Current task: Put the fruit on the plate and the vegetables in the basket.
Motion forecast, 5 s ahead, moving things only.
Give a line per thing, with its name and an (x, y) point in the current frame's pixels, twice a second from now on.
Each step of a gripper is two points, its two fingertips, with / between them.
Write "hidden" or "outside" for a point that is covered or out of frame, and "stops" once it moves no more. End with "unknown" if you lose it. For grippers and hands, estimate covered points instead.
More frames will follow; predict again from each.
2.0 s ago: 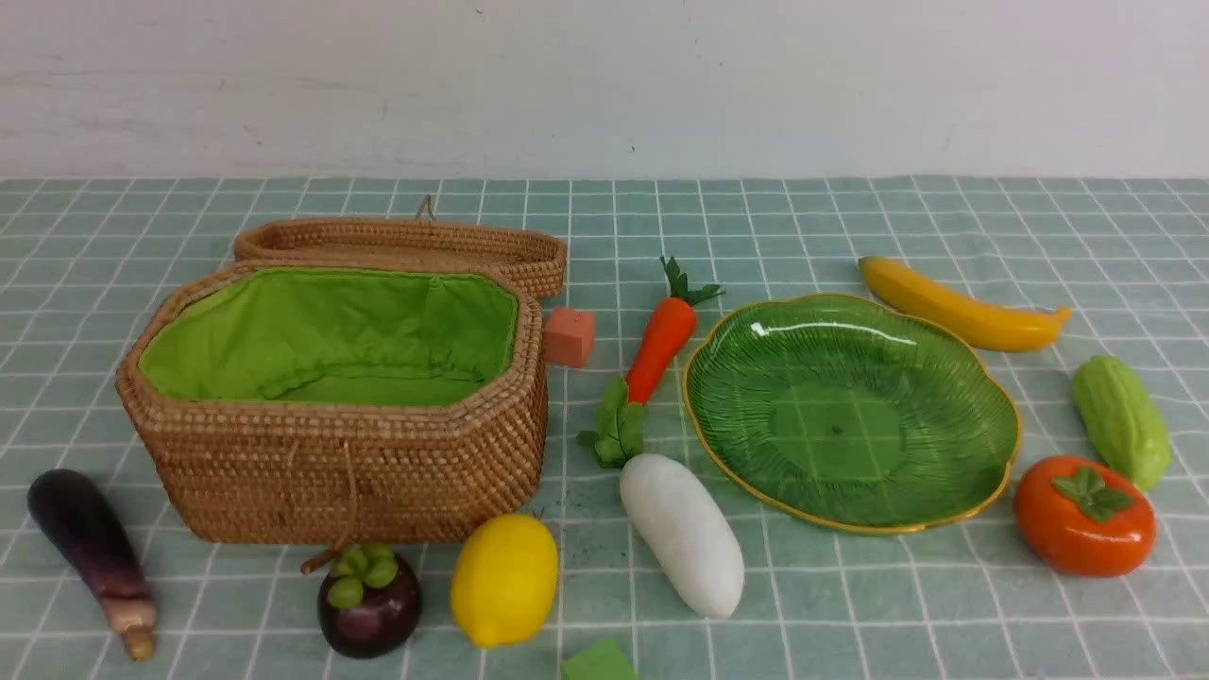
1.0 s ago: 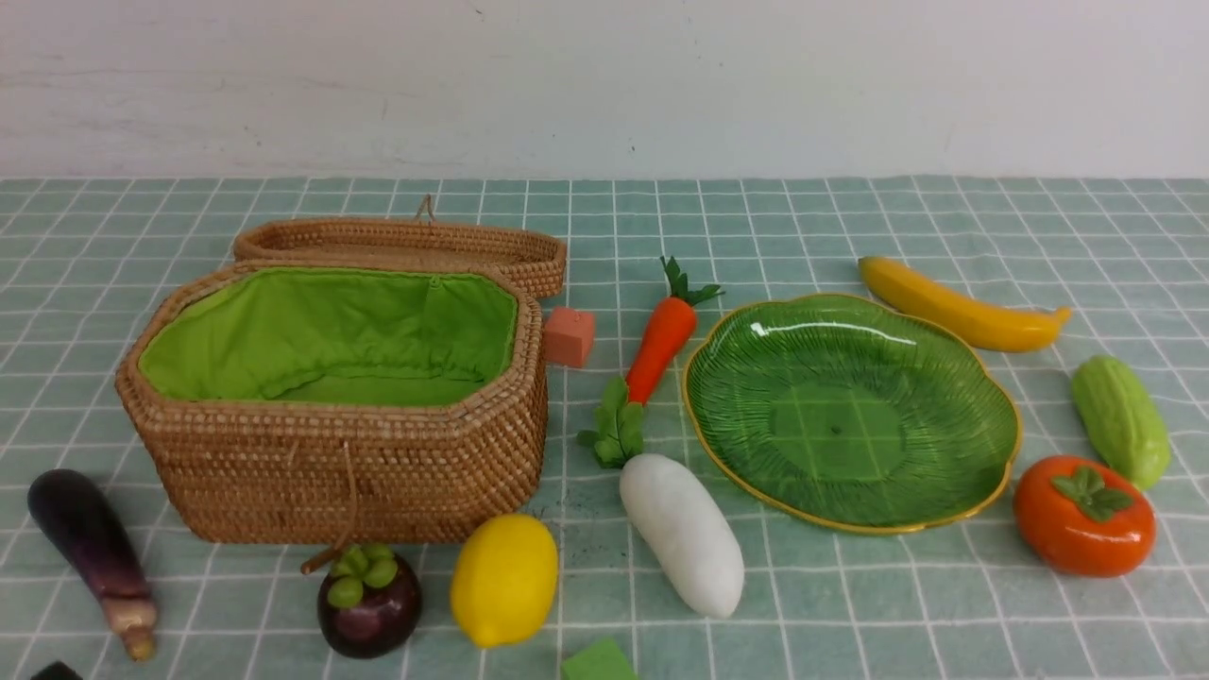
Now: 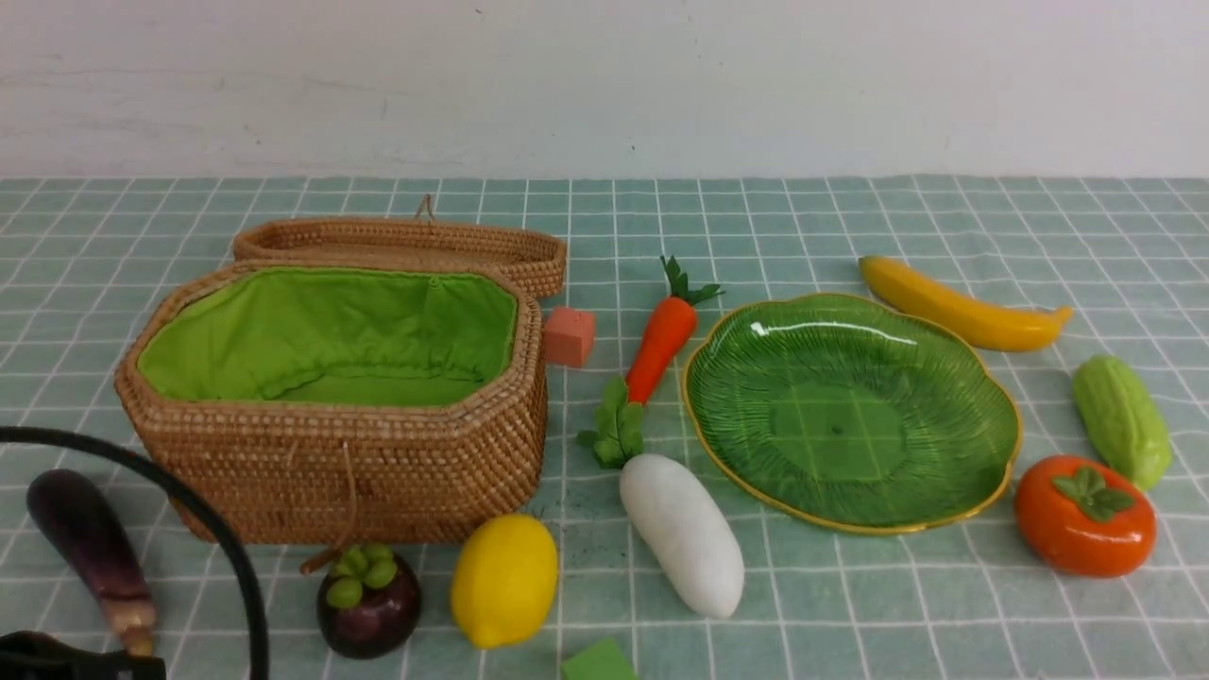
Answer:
purple eggplant: (91, 553) (91, 553) (91, 553) (91, 553) (72, 552) (60, 553) (68, 456) (233, 244) (324, 279) (336, 324) (348, 370)
robot's left gripper: outside (45, 625)/(45, 625) outside (32, 580)/(98, 537) (36, 600)/(113, 549) (51, 590)/(99, 558) (9, 496)/(64, 467) (230, 260)/(269, 301) (288, 267)/(314, 322) (289, 330)/(306, 337) (310, 609)/(352, 623)

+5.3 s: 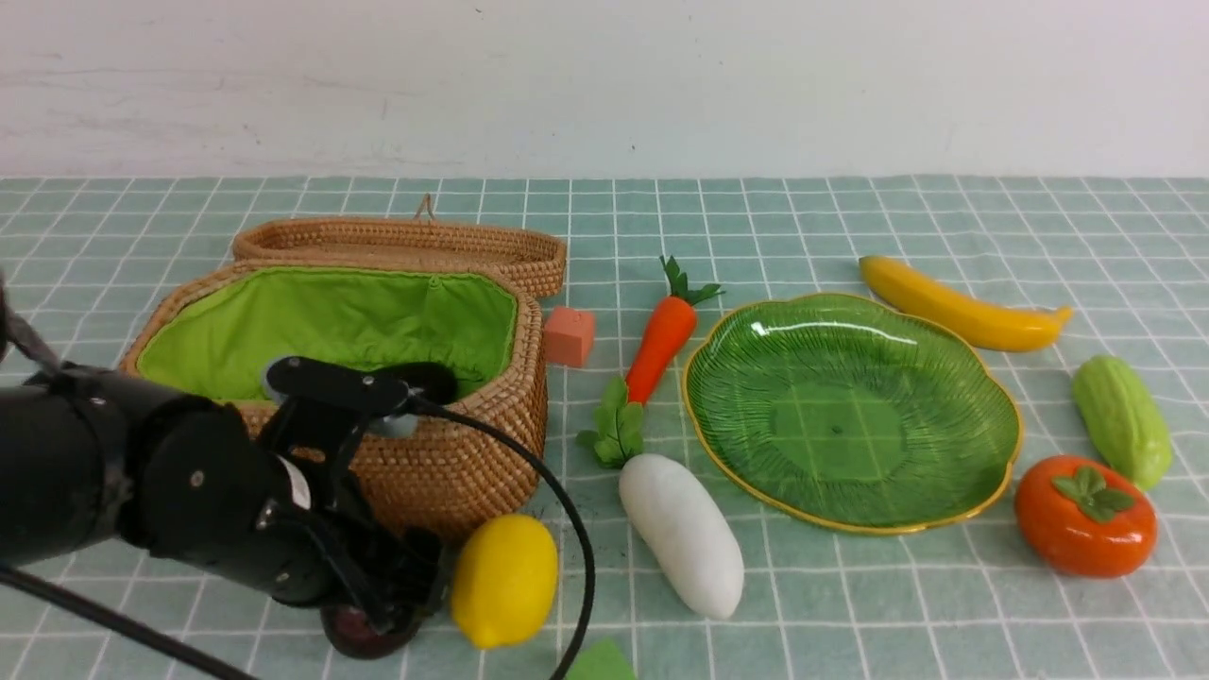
dark mangosteen: (368, 603) (349, 620) (537, 490) (752, 405) (847, 450) (918, 444) (932, 421) stops
yellow lemon: (504, 578) (507, 578) (506, 578) (506, 578) (506, 578) (506, 578) (506, 578) (510, 576) (518, 574) (530, 569) (535, 563)
robot's left gripper: (335, 563)/(430, 594) (349, 603)/(429, 626) (425, 458)/(512, 494) (766, 375)/(836, 415) (785, 379)/(864, 425) (646, 311)/(646, 311) (463, 618)/(494, 628) (458, 588)/(562, 610) (469, 600)/(565, 612) (488, 571)/(584, 581) (487, 540)/(582, 548)

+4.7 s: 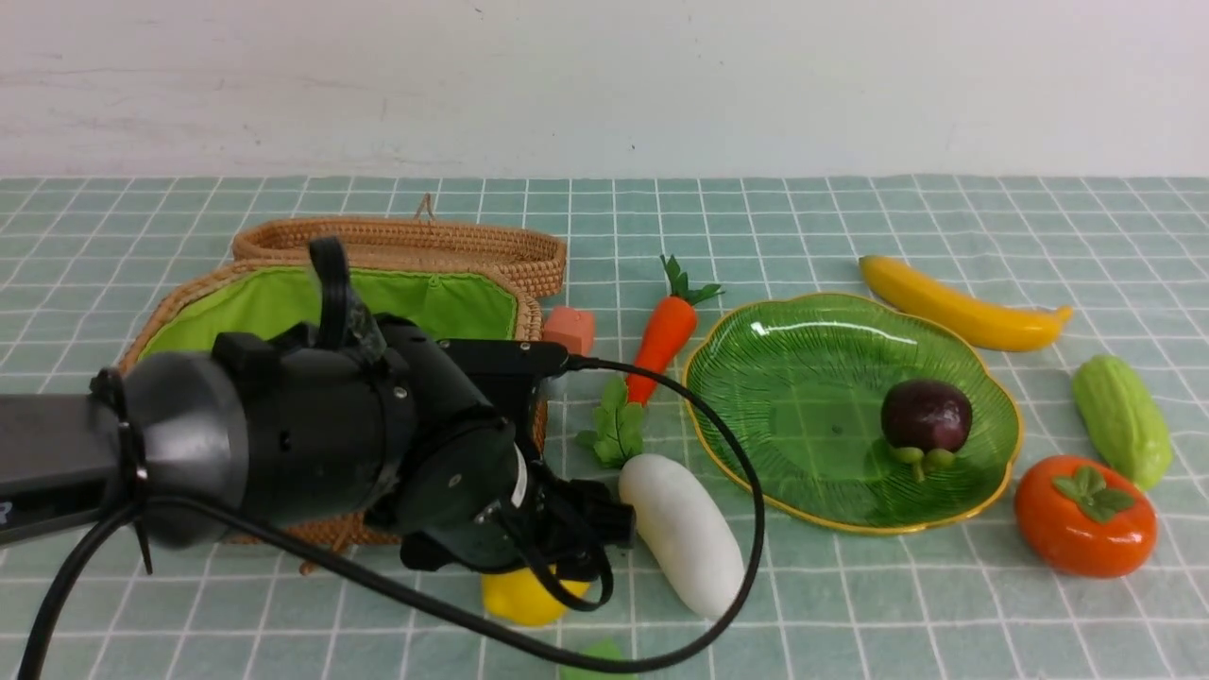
yellow lemon: (536, 565) (535, 561) (542, 555) (549, 561) (556, 568) (561, 572) (578, 580) (533, 576) (566, 575) (562, 568) (570, 541)
robot's left gripper: (490, 549)/(585, 557) (491, 534)/(585, 548) (504, 533)/(594, 553) (501, 558)/(585, 580) (503, 581)/(581, 612) (526, 560)/(595, 605) (532, 565)/(592, 599) (558, 571)/(558, 571) (517, 557)/(601, 566) (518, 582)/(616, 580) (511, 577)/(598, 580)

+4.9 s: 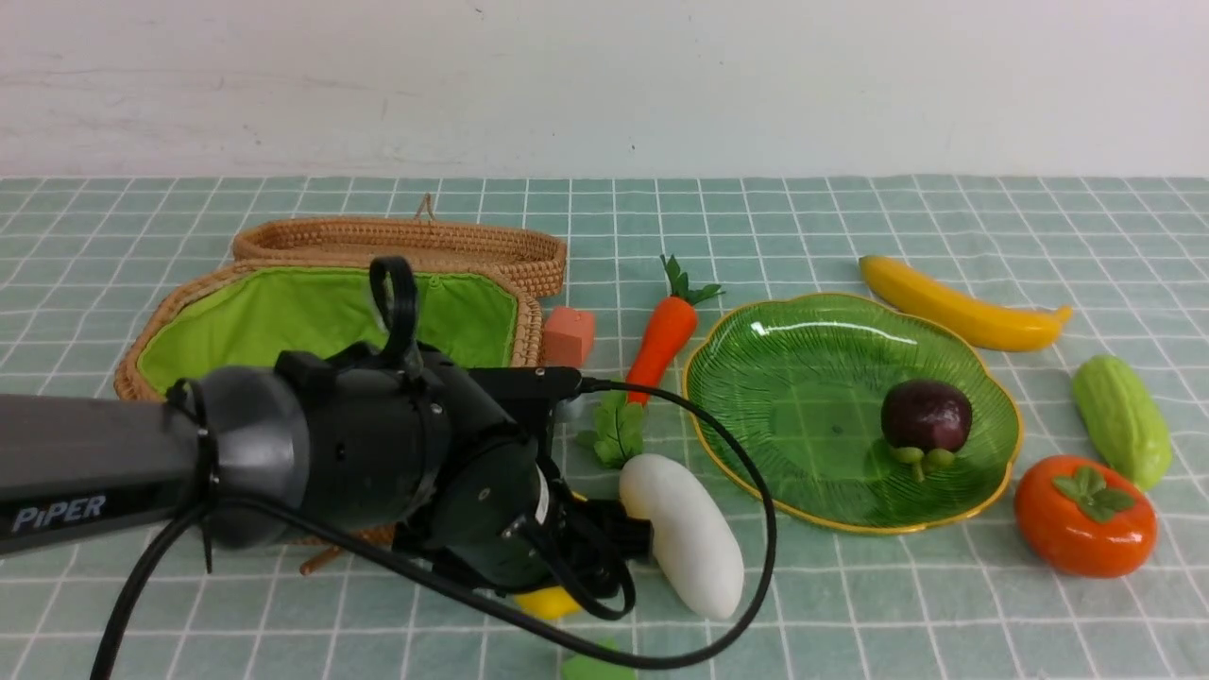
yellow lemon: (552, 559) (646, 470) (781, 396) (831, 411) (827, 421) (821, 416) stops
white radish with leaves: (671, 516) (671, 516) (671, 516) (671, 516) (671, 516) (671, 516) (670, 498) (669, 432) (539, 367) (352, 307) (344, 351)
robot's left gripper: (517, 572)/(604, 574) (542, 585)/(638, 599) (770, 346)/(848, 399) (812, 366)/(882, 420) (736, 348)/(809, 385) (683, 529)/(700, 538) (639, 531)/(740, 553) (632, 551)/(700, 567) (536, 267)/(592, 337) (243, 324)/(261, 391) (226, 311)/(256, 402)

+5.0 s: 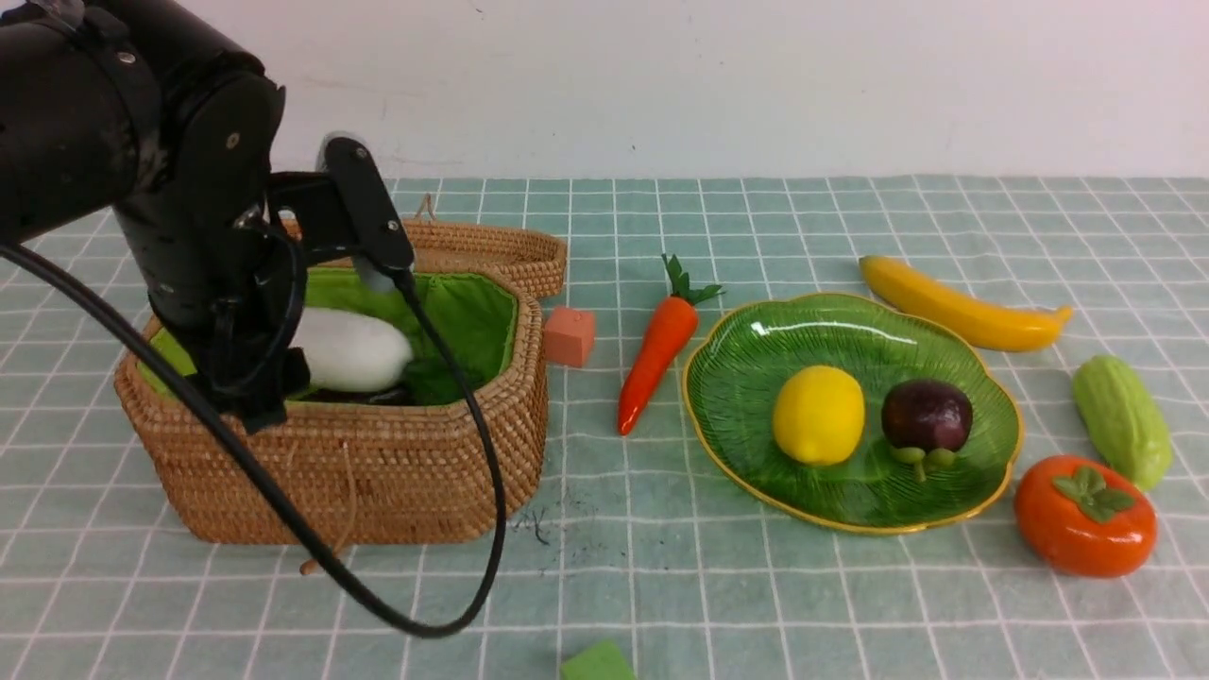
orange carrot: (661, 344) (661, 344) (661, 344) (661, 344) (661, 344) (661, 344) (661, 344) (631, 199) (376, 270) (347, 363) (355, 380)
robot's left gripper: (226, 311)/(256, 402) (592, 304)/(592, 304) (627, 341)/(680, 365) (615, 383)/(664, 407) (604, 397)/(651, 419) (615, 384)/(662, 405) (630, 391)/(657, 403) (588, 243)/(620, 256) (253, 264)/(265, 301) (239, 285)/(256, 344) (299, 264)/(346, 288)

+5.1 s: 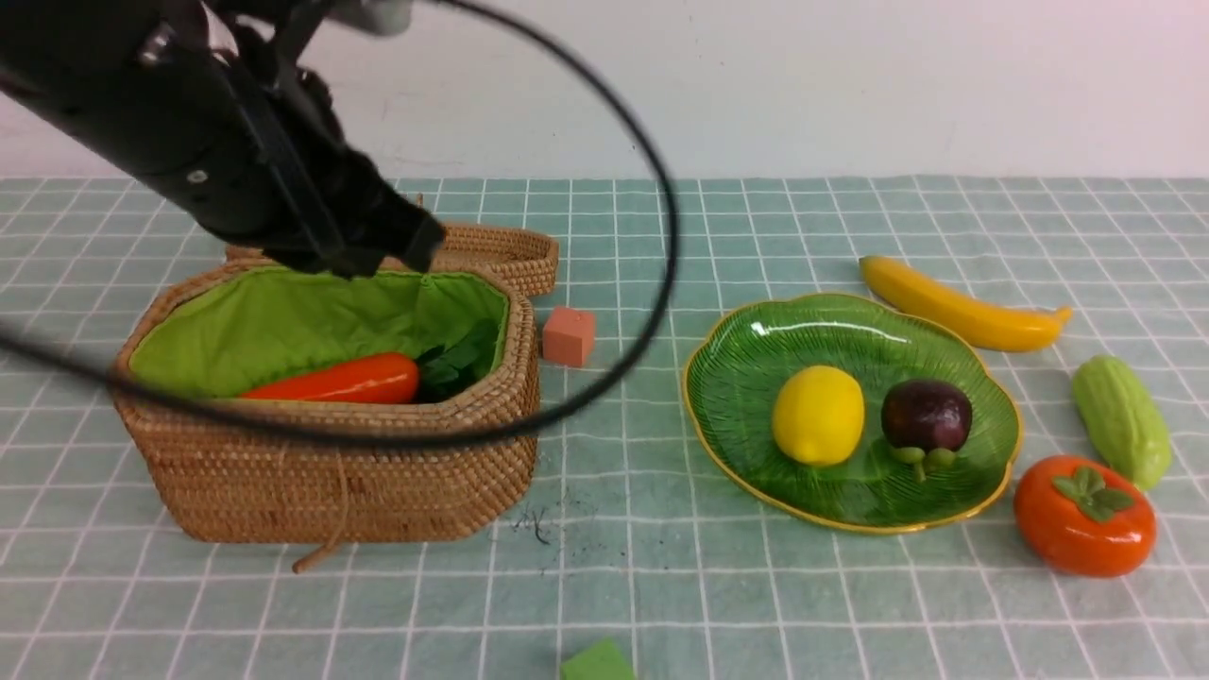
orange persimmon: (1084, 516) (1084, 516) (1084, 516) (1084, 516) (1078, 516) (1030, 455) (972, 380) (914, 304) (897, 346) (890, 363) (890, 363)
robot's left gripper: (353, 247)/(366, 253) (441, 552)/(441, 552) (300, 653)/(300, 653) (306, 619)/(306, 619) (306, 619)/(306, 619) (306, 619)/(306, 619) (304, 613)/(304, 613) (274, 531)/(274, 531) (268, 501)/(268, 501) (260, 486)/(260, 486) (233, 513)/(233, 513)
robot's right gripper: outside (1115, 471)/(1164, 450) (1206, 504)/outside (1082, 480)/(1169, 545) (1070, 500)/(1148, 557) (1039, 490)/(1106, 533) (1068, 489)/(1137, 521) (904, 289)/(966, 302) (873, 310)/(952, 309) (1102, 347)/(1195, 357) (1077, 436)/(1139, 441)

